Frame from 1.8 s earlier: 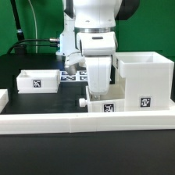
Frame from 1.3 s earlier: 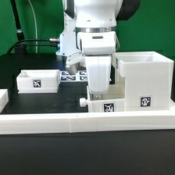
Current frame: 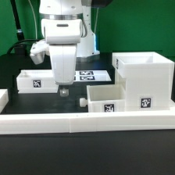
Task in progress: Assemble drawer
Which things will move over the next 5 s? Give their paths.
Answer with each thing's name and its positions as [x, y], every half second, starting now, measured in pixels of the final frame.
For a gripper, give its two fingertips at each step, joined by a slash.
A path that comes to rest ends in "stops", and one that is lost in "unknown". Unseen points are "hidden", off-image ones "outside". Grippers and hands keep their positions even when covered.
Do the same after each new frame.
white drawer with round knob: [108, 102] [108, 102] [114, 101] [128, 100] [135, 100] stops
gripper: [63, 94]/[62, 83] [61, 101]/[60, 89] [77, 105]/[74, 93] [97, 105]/[96, 92] [90, 102]/[90, 89] [70, 86]/[74, 75] [66, 84]/[71, 74] [54, 76]/[64, 68] [40, 73]/[60, 67] [38, 69]/[62, 66] [45, 73]/[69, 72]

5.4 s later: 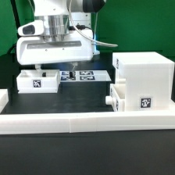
white drawer with round knob: [38, 81] [38, 81] [38, 81] [40, 78] [46, 69] [46, 62] [49, 70] [58, 74] [66, 77] [74, 78] [79, 79]
gripper: [45, 80]/[68, 78] [45, 84]/[68, 83] [50, 84]/[59, 83] [54, 84]/[55, 84] [62, 73]/[64, 72] [63, 61]/[64, 61] [63, 70]/[64, 70] [63, 71]/[64, 70] [69, 75]/[70, 74] [74, 76]/[75, 75] [78, 77]/[78, 76]

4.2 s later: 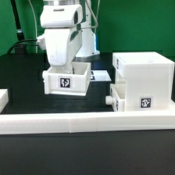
white drawer with round knob: [68, 78] [76, 78] [80, 79] [86, 81] [93, 82] [100, 82] [106, 82] stops
gripper: [69, 75]/[69, 75] [76, 76]/[76, 76] [81, 78]/[81, 77] [87, 79]/[87, 79] [89, 80]/[89, 79] [95, 79]/[95, 79] [98, 80]/[98, 79] [99, 80]/[99, 79] [103, 80]/[101, 75] [95, 72]/[93, 64] [73, 67]/[73, 60]

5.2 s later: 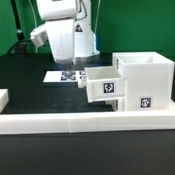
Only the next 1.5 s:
white drawer with round knob: [107, 83] [109, 83] [115, 82] [133, 82]
gripper: [68, 73]/[68, 65] [67, 84]/[68, 74] [83, 85]/[85, 74] [103, 85]/[106, 73]

